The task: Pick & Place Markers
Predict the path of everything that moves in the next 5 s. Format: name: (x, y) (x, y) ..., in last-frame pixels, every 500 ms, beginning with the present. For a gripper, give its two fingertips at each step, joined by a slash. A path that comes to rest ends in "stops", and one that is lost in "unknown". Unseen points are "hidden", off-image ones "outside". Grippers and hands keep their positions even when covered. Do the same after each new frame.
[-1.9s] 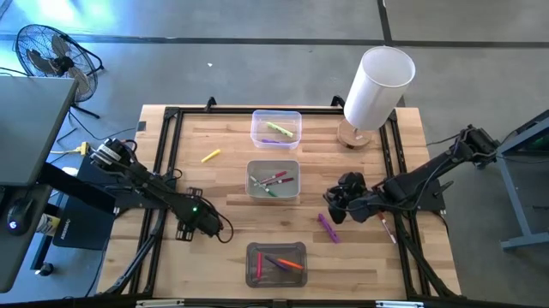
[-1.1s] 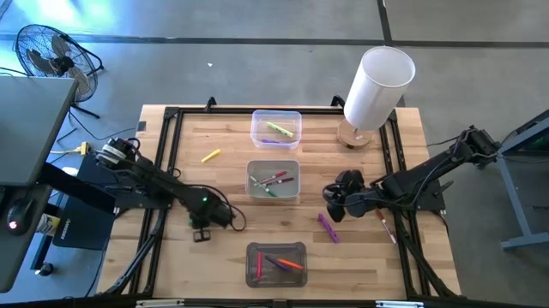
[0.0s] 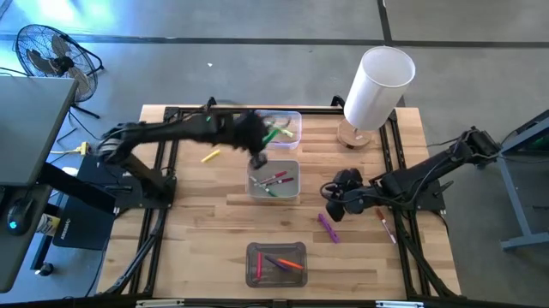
green marker: (267, 139) (275, 120) (275, 137) stops
robot's left gripper: (264, 142)/(265, 146) (269, 120)/(270, 123) (268, 123)/(272, 130) (264, 128)/(268, 134) (250, 193)/(251, 193) (222, 204)/(222, 204) (207, 193)/(207, 193) (200, 185)/(200, 185) (198, 180)/(198, 180) stops
robot's right gripper: (322, 196)/(325, 191) (319, 176)/(323, 173) (319, 174)/(323, 171) (318, 178)/(322, 174) (318, 180)/(321, 175) (316, 178)/(318, 175) (327, 173)/(327, 173) (346, 189)/(346, 189) (363, 199)/(363, 199) (376, 211)/(379, 209) (378, 223)/(384, 220)

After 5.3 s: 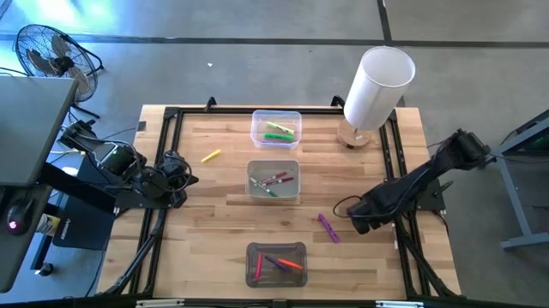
white marker with brown cap: (390, 230) (390, 230) (390, 230) (390, 230) (383, 229) (373, 225) (367, 224) (363, 223) hidden (312, 179) (293, 163)
robot's right gripper: (378, 229)/(382, 227) (375, 232)/(377, 231) (392, 223)/(392, 223) (395, 226)/(395, 226) (383, 223)/(383, 223) (376, 226)/(379, 226) (360, 224)/(369, 224) (360, 222)/(362, 222) (349, 216)/(350, 216) (323, 193)/(324, 193) (275, 159)/(276, 158)

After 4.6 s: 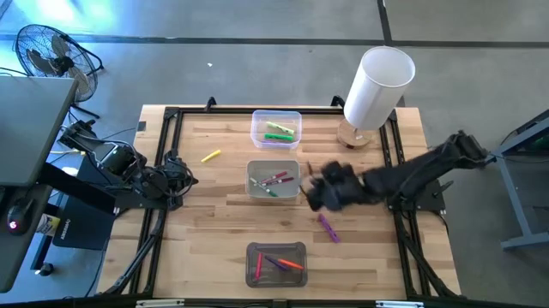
white marker with brown cap: (312, 179) (288, 159) (281, 141) (279, 148) (278, 167) (275, 176) (271, 184) (269, 189) stops
robot's left gripper: (198, 182)/(198, 182) (199, 178)/(199, 178) (194, 168)/(194, 168) (191, 166)/(191, 166) (188, 169)/(188, 169) (188, 173)/(188, 173) (194, 174)/(194, 174) (197, 153)/(202, 158) (231, 159)/(238, 160) (244, 170)/(252, 171) (245, 179)/(253, 180)
robot's right gripper: (313, 183)/(314, 182) (274, 159)/(274, 158) (280, 139)/(281, 138) (280, 143)/(280, 142) (276, 167)/(276, 166) (276, 177)/(278, 171) (288, 167)/(289, 163) (321, 180)/(321, 180) (337, 180)/(337, 179) stops

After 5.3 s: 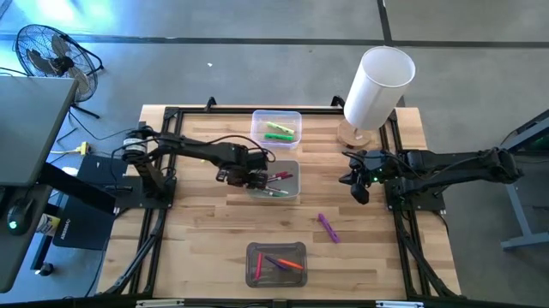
white marker with brown cap: (270, 189) (269, 189) (265, 185) (249, 184) (233, 194) (217, 199) (214, 210) (214, 215) (220, 208) (234, 196) (260, 195)
light gray container: (273, 180) (273, 181) (269, 181) (251, 185) (230, 194) (216, 199) (214, 202) (216, 201) (220, 193) (234, 181) (266, 181)
robot's left gripper: (244, 186)/(252, 187) (250, 187)/(250, 187) (247, 187)/(247, 187) (225, 189)/(225, 189) (205, 205)/(205, 205) (196, 207)/(196, 207) (193, 207)/(193, 207) (193, 208)/(193, 208) (199, 202)/(199, 202) (214, 189)/(214, 189) (243, 182)/(243, 182)

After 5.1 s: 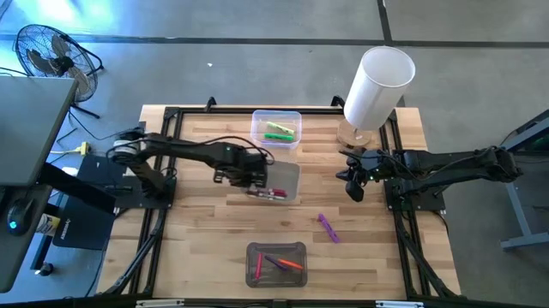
white marker with brown cap: (265, 195) (270, 196) (274, 195) (275, 191) stops
robot's left gripper: (247, 184)/(247, 184) (253, 188)/(253, 188) (255, 189)/(257, 189) (254, 186)/(260, 186) (242, 172)/(248, 174) (220, 195)/(220, 196) (219, 186)/(219, 186) (209, 155)/(212, 158) (209, 154)/(214, 159) (210, 157)/(214, 162) (213, 162)/(215, 164)
robot's right gripper: (336, 176)/(336, 176) (336, 176)/(336, 176) (336, 176)/(336, 176) (336, 175)/(336, 175) (335, 174)/(335, 174) (333, 170)/(333, 170) (330, 169)/(330, 169) (322, 178)/(322, 178) (321, 182)/(321, 182) stops

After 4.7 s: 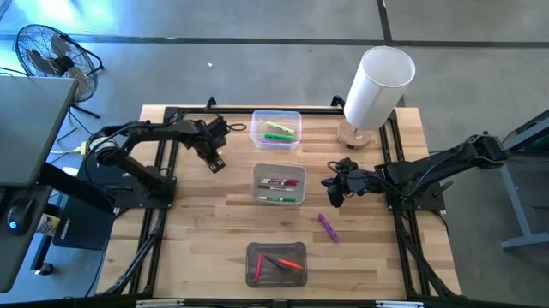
yellow marker: (212, 157) (211, 163) (220, 169) (253, 204) hidden hidden hidden (275, 249) stops
robot's left gripper: (212, 160)/(214, 162) (213, 167)/(213, 168) (216, 169)/(217, 171) (251, 204)/(252, 206) (273, 245)/(274, 248) (274, 257)/(276, 262) (274, 255)/(276, 262) (273, 240)/(273, 241) (248, 221)/(248, 221) (222, 206)/(222, 206) (215, 189)/(215, 189)
robot's right gripper: (321, 183)/(321, 183) (319, 182)/(319, 182) (319, 185)/(319, 185) (321, 194)/(321, 194) (323, 199)/(323, 199) (325, 202)/(325, 202) (325, 202)/(325, 202) (325, 202)/(325, 202) (325, 200)/(325, 200) (320, 196)/(320, 196) (324, 206)/(324, 206)

